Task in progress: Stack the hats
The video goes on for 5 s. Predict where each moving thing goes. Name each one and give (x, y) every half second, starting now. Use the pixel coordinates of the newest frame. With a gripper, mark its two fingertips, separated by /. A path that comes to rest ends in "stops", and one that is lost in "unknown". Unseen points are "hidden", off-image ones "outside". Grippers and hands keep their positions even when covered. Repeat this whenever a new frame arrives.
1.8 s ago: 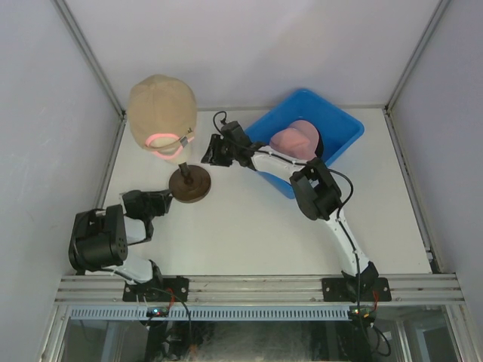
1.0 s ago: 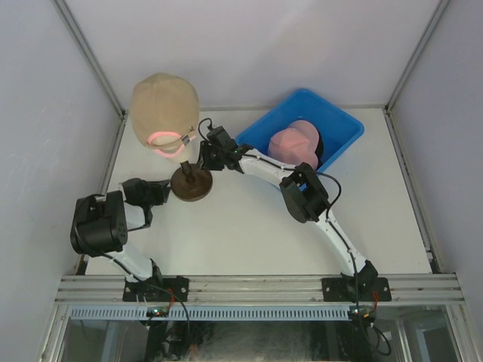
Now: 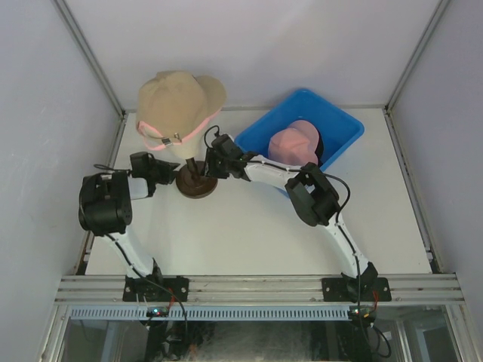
robot's left gripper: (179, 171)/(179, 165) (195, 163)/(196, 158) (198, 162)/(199, 157) (187, 158)/(187, 152) (173, 169)/(173, 162) (171, 181)/(170, 175) (172, 182)/(172, 176) (173, 184)/(173, 178) (174, 181)/(174, 175) (174, 174)/(175, 168) (178, 170)/(178, 164)
robot's right gripper: (201, 177)/(209, 178) (198, 187)/(204, 188) (195, 192)/(202, 194) (211, 199)/(219, 201) (223, 180)/(232, 182) (213, 165)/(220, 168) (207, 165)/(215, 167) (206, 167)/(214, 170) (206, 170)/(215, 172) (207, 175)/(215, 177) (217, 189)/(227, 190)

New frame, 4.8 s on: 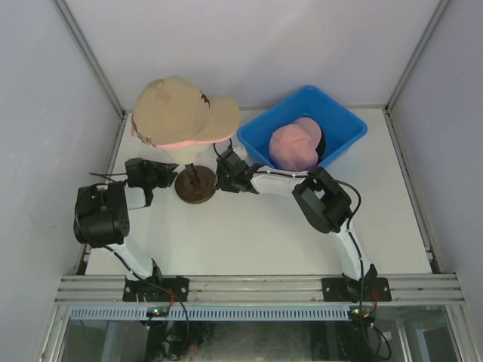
blue plastic bin: (301, 138) (301, 138) (301, 138) (301, 138) (302, 138) (312, 149) (295, 174) (270, 194) (260, 205) (251, 216) (250, 217)
pink cap with white logo: (295, 145) (295, 145) (295, 145) (295, 145) (296, 144) (310, 153) (298, 176) (273, 195) (263, 206) (252, 216) (251, 217)
black cap with white logo: (299, 152) (299, 152) (299, 152) (299, 152) (300, 152) (313, 160) (300, 183) (276, 202) (265, 213) (254, 224) (254, 225)
robot's left gripper: (177, 172)/(178, 165) (176, 174)/(177, 167) (166, 182)/(167, 175) (163, 181)/(164, 174) (165, 182)/(166, 175) (164, 183)/(165, 177) (162, 187)/(164, 181) (161, 180)/(165, 175) (167, 184)/(172, 180) (174, 187)/(181, 185) (207, 196)/(216, 197)
robot's right gripper: (214, 187)/(224, 188) (231, 197)/(243, 198) (255, 190)/(268, 190) (285, 174)/(295, 174) (276, 180)/(292, 177) (277, 180)/(279, 180) (252, 214)/(255, 213) (227, 249)/(230, 248) (203, 269)/(209, 265) (211, 267)/(227, 258) (263, 219)/(281, 215)

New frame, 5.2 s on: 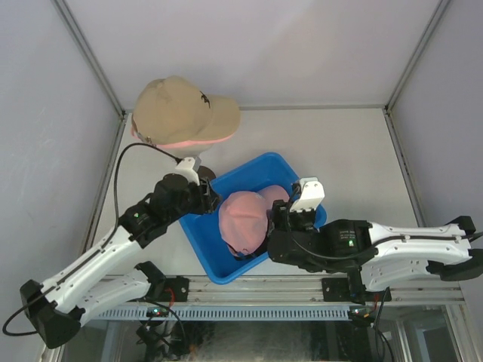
pink cap with white logo: (251, 217) (251, 217) (251, 217) (251, 217) (252, 218) (252, 219) (245, 219) (236, 212) (230, 200) (215, 184) (188, 166)
robot's left gripper: (210, 197)/(220, 198) (221, 195)/(231, 197) (225, 198)/(236, 201) (226, 201)/(237, 204) (227, 205)/(236, 207) (233, 207)/(233, 207) (230, 210)/(230, 210) (227, 200)/(227, 200) (220, 188)/(220, 188) (195, 167)/(195, 167) (163, 148)/(163, 148)
robot's right gripper: (270, 211)/(289, 208) (273, 208)/(292, 206) (272, 209)/(290, 207) (271, 209)/(290, 207) (271, 209)/(290, 207) (273, 209)/(289, 207) (273, 208)/(291, 206) (283, 205)/(285, 205) (278, 199)/(295, 197) (278, 184)/(299, 183) (274, 165)/(293, 163)

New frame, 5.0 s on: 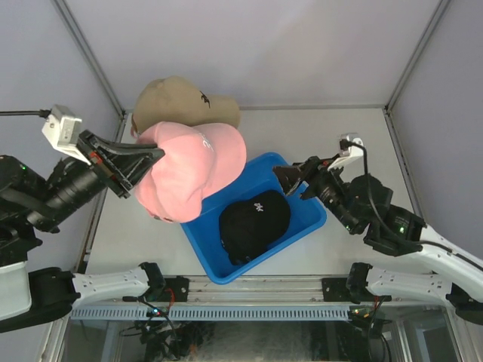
pink cap with white logo: (189, 167) (164, 140) (164, 111) (169, 94) (175, 77) (171, 75) (172, 81) (174, 88) (177, 91) stops
robot's left gripper: (163, 148)/(163, 148) (138, 116)/(138, 116) (143, 83)/(143, 83) (145, 49)/(145, 49) (146, 37)/(146, 37) (144, 41)/(144, 41) (146, 47)/(146, 47) (152, 52)/(152, 52) (161, 54)/(161, 54) (163, 57)/(163, 57) (161, 59)/(163, 60)
robot's right gripper: (274, 166)/(293, 163) (253, 142)/(267, 137) (240, 120)/(253, 116) (239, 107)/(251, 104) (236, 102)/(248, 100) (228, 98)/(240, 97) (226, 92)/(229, 92) (222, 90)/(234, 90) (224, 90)/(234, 93) (221, 92)/(230, 93) (219, 94)/(228, 96)

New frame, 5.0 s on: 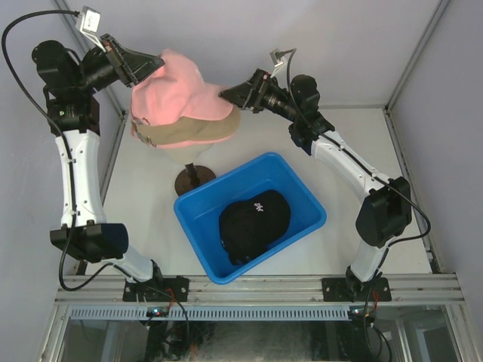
robot's left gripper: (161, 59)/(162, 60) (156, 64)/(161, 66) (143, 63)/(154, 65) (116, 89)/(130, 84) (115, 105)/(127, 98) (118, 111)/(126, 104) (127, 105)/(131, 101) (124, 110)/(129, 106) (129, 111)/(131, 108) (132, 116)/(132, 116) (131, 120)/(131, 120)
robot's right gripper: (219, 95)/(228, 96) (219, 95)/(228, 96) (218, 98)/(227, 100) (218, 98)/(227, 100) (219, 95)/(228, 97) (219, 96)/(229, 98) (219, 94)/(228, 97) (218, 92)/(228, 95) (211, 98)/(222, 102) (210, 99)/(222, 104) (213, 97)/(221, 98)

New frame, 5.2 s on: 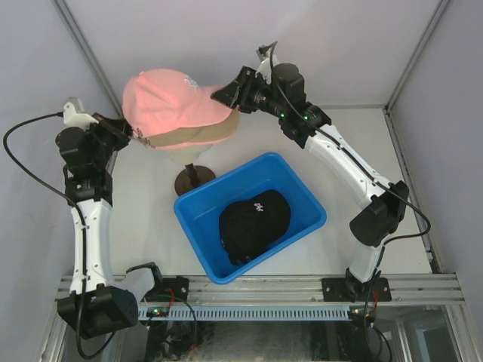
robot's left gripper: (131, 120)/(131, 120) (133, 119)/(133, 119) (130, 120)/(133, 118) (122, 122)/(129, 115) (98, 130)/(110, 118) (154, 159)/(165, 158) (203, 194)/(214, 196) (221, 202)/(234, 206) (224, 208)/(239, 213) (234, 214)/(242, 216) (234, 213)/(237, 214)
robot's right gripper: (214, 97)/(222, 99) (231, 101)/(241, 105) (236, 102)/(246, 105) (242, 99)/(254, 102) (256, 114)/(269, 116) (267, 158)/(272, 158) (264, 187)/(278, 185) (274, 195)/(275, 195) (270, 195)/(282, 193) (276, 194)/(277, 194) (271, 194)/(283, 192)

